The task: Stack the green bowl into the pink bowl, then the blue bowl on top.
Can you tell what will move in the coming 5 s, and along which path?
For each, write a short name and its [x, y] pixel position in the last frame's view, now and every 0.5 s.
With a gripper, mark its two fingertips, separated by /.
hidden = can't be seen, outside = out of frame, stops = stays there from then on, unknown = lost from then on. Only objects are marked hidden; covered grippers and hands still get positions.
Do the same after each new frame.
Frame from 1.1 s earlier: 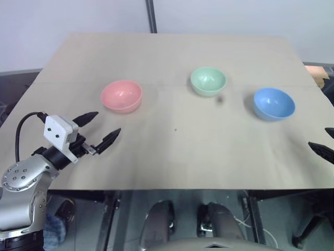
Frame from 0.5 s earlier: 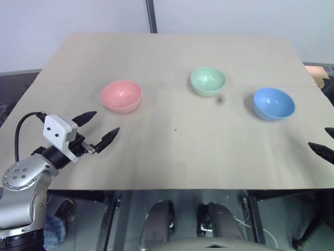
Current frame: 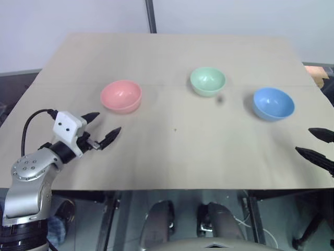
pink bowl: [122, 97] [125, 98] [130, 100] [135, 101] [190, 116] [183, 124] [193, 123] [190, 124] stops
green bowl: [208, 82] [208, 82] [208, 82] [208, 82] [208, 82] [208, 82] [208, 82] [207, 81] [203, 81] [204, 80] [202, 74]
left gripper: [100, 113]/[122, 127] [113, 113]/[130, 124] [128, 113]/[138, 122] [142, 113]/[147, 120] [185, 132]/[188, 139] [189, 136]/[182, 152] [175, 104]/[174, 130] [123, 94]/[136, 115] [114, 99]/[129, 120] [123, 100]/[138, 122] [128, 101]/[142, 122]
right gripper: [308, 129]/[295, 147] [292, 124]/[280, 145] [283, 120]/[271, 142] [275, 116]/[262, 139] [275, 115]/[262, 138] [275, 116]/[262, 138] [272, 112]/[259, 134] [252, 102]/[239, 120] [212, 85]/[203, 104] [203, 90]/[200, 101] [199, 86]/[196, 92]

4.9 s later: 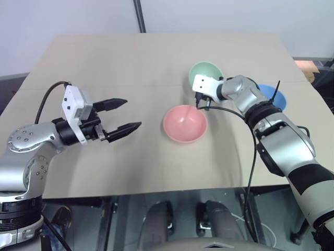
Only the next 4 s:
green bowl: [206, 77] [192, 81] [188, 115] [189, 121] stops
blue bowl: [269, 101] [269, 101] [269, 101] [269, 101] [269, 101] [270, 101] [243, 88] [192, 96] [187, 114]
left gripper: [128, 101]/[142, 122] [132, 101]/[145, 123] [139, 102]/[150, 125] [141, 101]/[151, 123] [141, 97]/[150, 121] [140, 97]/[148, 121] [139, 97]/[147, 122] [140, 98]/[147, 122] [140, 100]/[147, 124]
right gripper: [204, 88]/[201, 93] [189, 93]/[187, 102] [185, 120]/[188, 137] [210, 104]/[211, 124] [251, 99]/[248, 118] [261, 106]/[258, 115] [237, 103]/[234, 108] [189, 110]/[189, 121] [197, 94]/[196, 109]

